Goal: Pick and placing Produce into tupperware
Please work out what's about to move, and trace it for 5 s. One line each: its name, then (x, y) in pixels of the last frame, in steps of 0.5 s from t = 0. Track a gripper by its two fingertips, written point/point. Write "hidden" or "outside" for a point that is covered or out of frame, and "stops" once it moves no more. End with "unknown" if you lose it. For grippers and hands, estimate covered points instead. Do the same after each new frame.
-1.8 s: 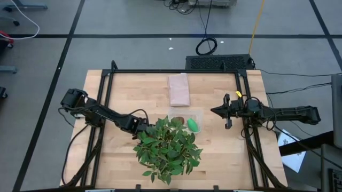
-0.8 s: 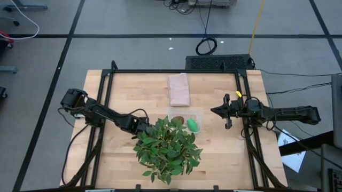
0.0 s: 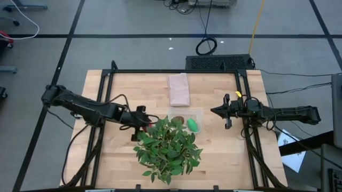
red toy tomato: (149, 128) (139, 119) (135, 113) (135, 113) (132, 113) (131, 113) (131, 113) (132, 112) (134, 111) (137, 109) (140, 108)
robot's left gripper: (151, 123)/(149, 132) (145, 115)/(143, 125) (139, 107)/(138, 118) (140, 110)/(139, 120) (136, 108)/(135, 118) (136, 109)/(134, 119) (136, 109)/(134, 119) (136, 109)/(134, 119) (137, 105)/(136, 115) (142, 105)/(142, 115) (145, 104)/(145, 114)

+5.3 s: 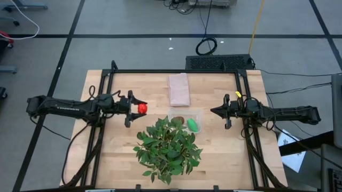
red toy tomato: (142, 108) (145, 105) (155, 106) (163, 108) (169, 110) (176, 113) (180, 117) (180, 119) stops
robot's left gripper: (147, 104)/(147, 114) (149, 101)/(149, 110) (160, 102)/(159, 111) (168, 105)/(168, 114) (174, 107)/(173, 116) (180, 110)/(178, 119) (185, 117)/(183, 126) (185, 117)/(182, 126) (184, 117)/(181, 126) (184, 118)/(181, 127) (183, 121)/(179, 129)

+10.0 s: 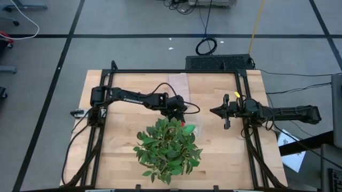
robot's left gripper: (184, 123)/(177, 129) (184, 124)/(177, 130) (183, 126)/(177, 132) (183, 125)/(177, 131) (184, 123)/(177, 129) (183, 124)/(177, 130) (184, 124)/(177, 130) (182, 122)/(176, 129) (183, 122)/(176, 128) (186, 116)/(181, 124) (188, 116)/(185, 125)

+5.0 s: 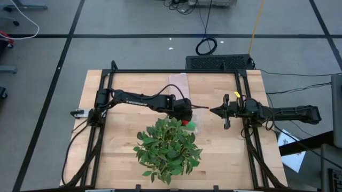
robot's left gripper: (188, 116)/(185, 125) (186, 116)/(183, 124) (182, 119)/(179, 127) (182, 120)/(179, 128) (182, 121)/(179, 128) (182, 121)/(179, 128) (183, 120)/(179, 128) (184, 120)/(180, 129) (184, 117)/(180, 126) (186, 112)/(182, 121) (185, 110)/(181, 119)

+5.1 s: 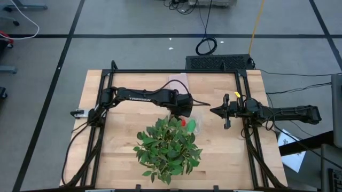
robot's left gripper: (184, 110)/(180, 119) (181, 114)/(181, 115) (179, 111)/(179, 111) (170, 105)/(170, 105) (165, 109)/(165, 109) (159, 103)/(159, 103) (148, 104)/(148, 104) (142, 107)/(142, 107) (138, 109)/(138, 109) (137, 110)/(137, 110) (136, 113)/(136, 113)

